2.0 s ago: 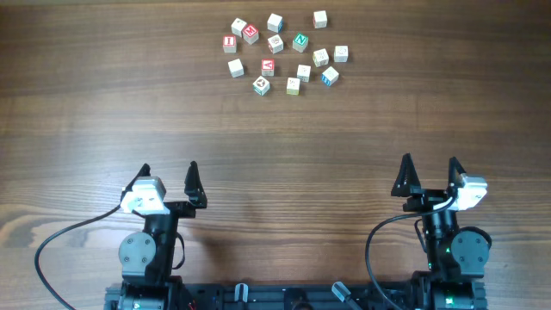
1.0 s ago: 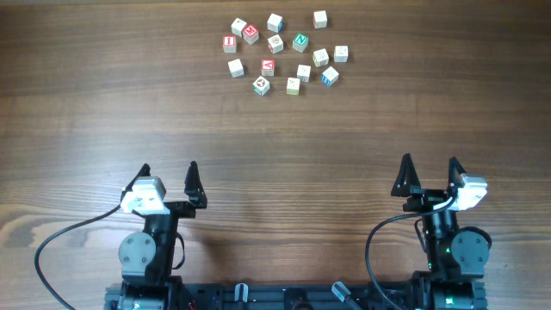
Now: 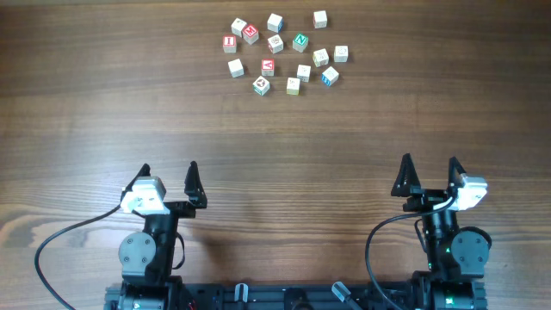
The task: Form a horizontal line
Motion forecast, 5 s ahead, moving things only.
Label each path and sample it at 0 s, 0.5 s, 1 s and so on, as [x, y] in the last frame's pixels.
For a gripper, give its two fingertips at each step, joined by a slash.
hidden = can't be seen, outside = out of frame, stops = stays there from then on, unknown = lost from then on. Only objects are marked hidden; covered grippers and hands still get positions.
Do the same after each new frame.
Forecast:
robot's left gripper: [148, 165]/[192, 162] [148, 165]/[192, 162] [148, 165]/[192, 162] [158, 162]/[202, 165] [174, 160]/[217, 172] [182, 136]/[224, 148] [202, 123]/[237, 124] [182, 95]/[223, 94] [201, 62]/[245, 63] [241, 50]/[280, 54] [252, 57]/[284, 61]

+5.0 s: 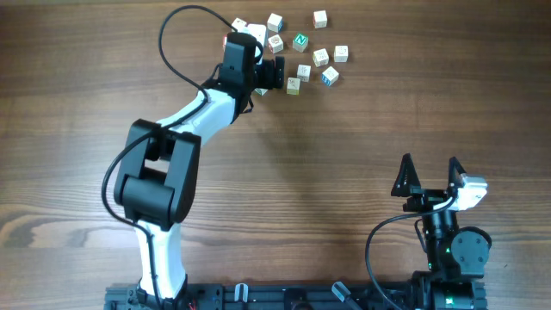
red letter A block: hidden [268, 67] [268, 67] [268, 67] hidden [278, 72] hidden hidden [279, 71] [277, 71] [273, 67]
white block with soccer ball picture: [261, 85] [261, 85] [261, 85] [261, 85] [261, 87] [268, 90] [271, 90] [271, 90] [271, 90] hidden [273, 90]
robot's left gripper: [252, 57]/[284, 61] [255, 57]/[284, 60] [257, 59]/[285, 62] [261, 58]/[282, 61] [264, 61]/[279, 63] [275, 67]/[288, 69] [270, 53]/[283, 55] [268, 46]/[293, 54] [270, 56]/[291, 65] [267, 64]/[281, 70] [269, 62]/[275, 64]

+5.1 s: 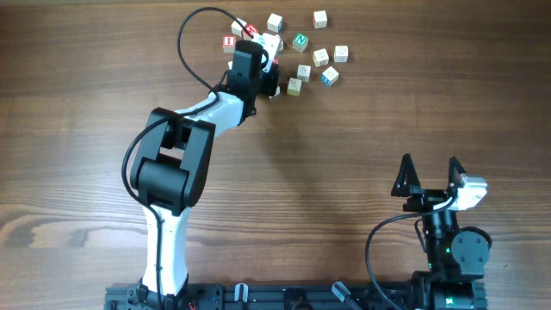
red letter A block: [272, 66] [266, 53] hidden hidden hidden hidden hidden hidden hidden hidden hidden
robot's left gripper: [268, 62]/[274, 65] [259, 51]/[266, 54] [244, 90]/[252, 90] [269, 110]/[276, 109] [269, 121]/[275, 120] [270, 120]/[277, 120] [270, 118]/[277, 118] [269, 118]/[275, 118] [266, 118]/[277, 118] [265, 121]/[279, 121] [259, 122]/[284, 122]

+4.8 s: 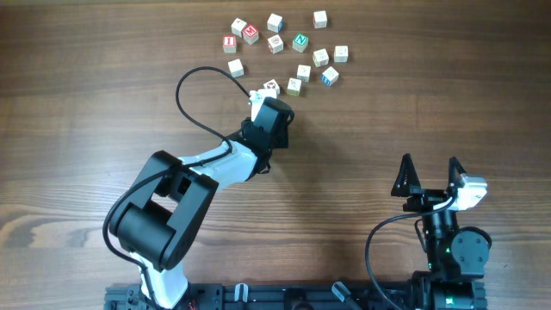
robot's left gripper: [263, 123]/[280, 122] [260, 122]/[283, 122] [266, 123]/[282, 123] [267, 123]/[284, 124] [266, 123]/[283, 123] [267, 123]/[280, 123] [264, 123]/[279, 123] [261, 123]/[281, 123] [246, 138]/[285, 139] [238, 131]/[280, 130] [232, 127]/[276, 125]

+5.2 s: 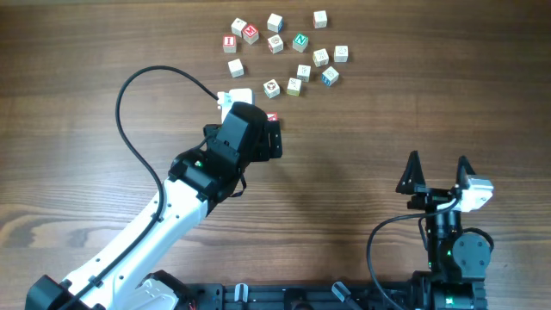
robot's left gripper: [229, 128]/[274, 127] [227, 128]/[272, 126] [221, 130]/[266, 128] [219, 132]/[264, 129] [217, 135]/[262, 133] stops
robot's right gripper: [414, 152]/[459, 155] [391, 137]/[431, 128] [353, 111]/[374, 115] [353, 99]/[370, 106] [325, 80]/[356, 83] [316, 70]/[348, 73] [308, 47]/[342, 48] [301, 54]/[335, 55] [299, 56]/[332, 57] [297, 58]/[329, 59] [308, 67]/[337, 68]

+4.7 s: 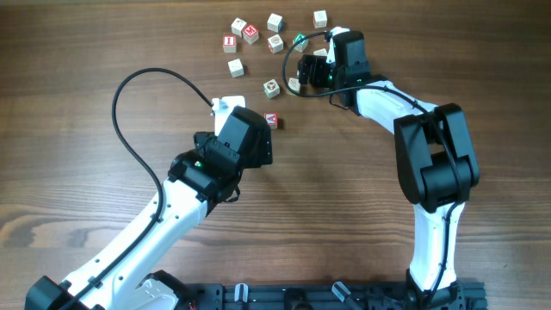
robot's right gripper: [300, 64]/[333, 66] [319, 70]/[344, 72] [324, 74]/[345, 78] [330, 79]/[340, 82] [333, 96]/[344, 98] [307, 112]/[318, 113] [305, 108]/[316, 108] [306, 109]/[317, 110] [303, 109]/[314, 109] [295, 114]/[306, 113] [283, 120]/[294, 119]

